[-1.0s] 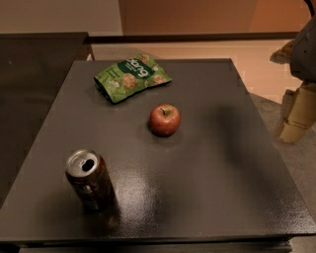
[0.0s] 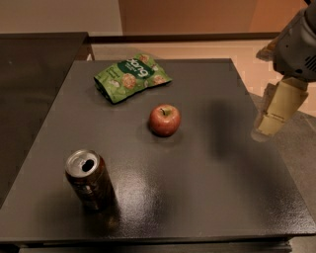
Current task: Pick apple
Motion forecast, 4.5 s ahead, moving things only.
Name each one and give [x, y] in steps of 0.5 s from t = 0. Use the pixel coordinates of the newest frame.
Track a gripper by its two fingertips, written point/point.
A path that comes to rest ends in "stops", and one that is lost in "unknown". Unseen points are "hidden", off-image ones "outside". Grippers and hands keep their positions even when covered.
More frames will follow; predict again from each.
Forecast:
red apple: [165, 120] [165, 120] [165, 120] [165, 120] [165, 120] [165, 120] [165, 120] [165, 120] [165, 120] [175, 100]
robot gripper: [259, 137]/[258, 55] [232, 133]/[236, 59] [205, 129]/[214, 63] [185, 134]/[195, 71] [169, 138]/[181, 77] [162, 141]/[173, 82] [159, 143]/[169, 86] [157, 142]/[166, 93] [159, 134]/[164, 106] [168, 114]/[173, 86]

